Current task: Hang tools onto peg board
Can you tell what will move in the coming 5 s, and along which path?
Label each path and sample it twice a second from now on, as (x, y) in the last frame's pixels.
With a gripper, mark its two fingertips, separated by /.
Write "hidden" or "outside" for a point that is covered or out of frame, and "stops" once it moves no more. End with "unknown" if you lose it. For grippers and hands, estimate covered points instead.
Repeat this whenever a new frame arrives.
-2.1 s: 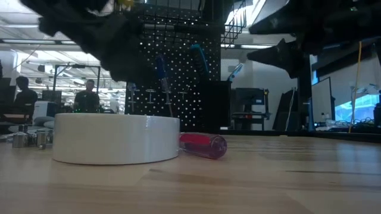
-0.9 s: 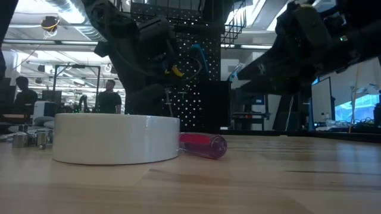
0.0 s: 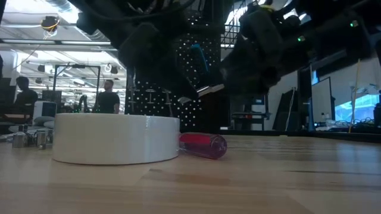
white tape roll: (116, 139) (116, 139) (116, 139) (116, 139) (116, 139) (116, 139) (116, 139) (116, 139) (116, 139) (115, 139) (95, 138)
small silver metal tool: (201, 94) (205, 87) (212, 75) hidden hidden hidden hidden hidden hidden hidden hidden
left gripper: (194, 100)/(198, 96) (186, 94)/(192, 89) (171, 82)/(179, 78) (143, 40)/(145, 26) (138, 59)/(139, 47) (135, 68)/(135, 58) (139, 68)/(140, 60) (143, 66)/(147, 60) (164, 73)/(170, 69) (197, 105)/(209, 101) (197, 148)/(211, 140)
right gripper: (206, 97)/(199, 79) (205, 90)/(204, 79) (213, 77)/(211, 72) outside outside outside outside outside (262, 38)/(260, 34) (290, 81)/(287, 75) (299, 109)/(298, 102)

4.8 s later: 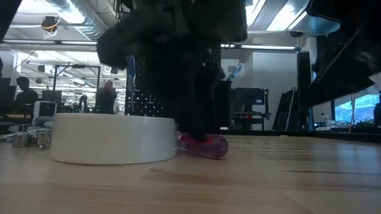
white tape roll: (113, 139) (68, 137) stops
red-handled screwdriver: (180, 143) (170, 141) (185, 55) (165, 26) (150, 4) (158, 7) (166, 10) (172, 17) (169, 43) (155, 49) (155, 58)
left gripper: (199, 142)/(214, 133) (194, 156)/(206, 150) (211, 58)/(223, 52) (188, 26)/(197, 23) (169, 0)/(175, 0) (165, 0)/(170, 0) (161, 0)/(165, 0) (146, 7)/(149, 7) (85, 44)/(88, 40) (84, 56)/(87, 52) (84, 58)/(87, 54)
right gripper: (302, 107)/(301, 100) (293, 112)/(292, 105) (314, 75)/(299, 53) outside outside outside outside (180, 1)/(187, 1) (170, 7)/(180, 7) (153, 24)/(161, 23) (153, 34)/(160, 33)

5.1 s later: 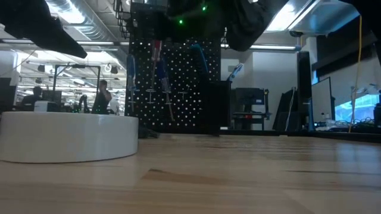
red-handled screwdriver: (155, 59) (158, 64) (159, 64) (156, 64) (154, 65) (153, 65) (153, 65) (152, 65) (150, 65) stops
left gripper: (85, 58)/(87, 54) (84, 59)/(86, 55) (84, 59)/(86, 55) (84, 59)/(86, 55) (84, 59)/(86, 55) (84, 59)/(86, 55) (101, 70)/(103, 66) (132, 80)/(133, 76) (148, 72)/(145, 67) (151, 69)/(147, 64) (153, 67)/(149, 62)
right gripper: (154, 36)/(161, 34) (158, 46)/(165, 45) (159, 43)/(167, 43) (154, 40)/(162, 40) (152, 40)/(160, 40) (151, 41)/(159, 40) stops

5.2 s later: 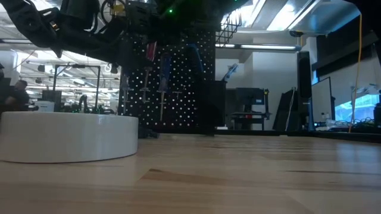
red-handled screwdriver: (149, 65) (149, 64) (148, 64) (149, 65) (145, 71) (145, 76) (146, 81) stops
left gripper: (154, 66)/(150, 61) (153, 62)/(149, 58) (152, 58)/(149, 55) (152, 59)/(149, 55) (148, 72)/(143, 68) (136, 63)/(134, 59) (123, 54)/(125, 50) (110, 73)/(112, 69) (104, 90)/(107, 86) (89, 100)/(92, 97) (70, 110)/(73, 106)
right gripper: (148, 40)/(156, 40) (146, 40)/(154, 39) (145, 39)/(152, 38) (141, 41)/(155, 41) (137, 39)/(155, 45) (136, 27)/(156, 30) (134, 14)/(156, 15) (137, 57)/(154, 60) (194, 114)/(201, 113) (220, 133)/(221, 129) (235, 142)/(231, 135)

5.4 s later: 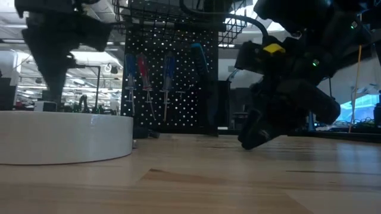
white tape roll: (58, 137) (58, 137) (58, 137) (50, 140) (43, 140) hidden hidden hidden hidden (148, 0) (143, 0)
left gripper: (56, 117)/(58, 114) (62, 109)/(67, 107) (101, 124)/(105, 120) (102, 134)/(113, 131) (95, 140)/(105, 136) outside outside outside outside outside outside

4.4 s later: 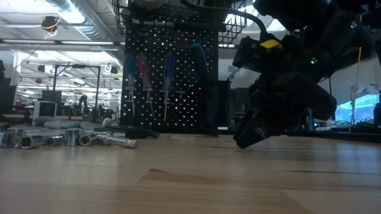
white tape roll: (149, 0) (143, 0) (144, 0) (143, 0) (142, 0) (146, 1) (150, 5) (150, 10) stops
left gripper: outside outside outside outside outside outside outside outside outside (94, 26)/(97, 23) (105, 85)/(113, 80)

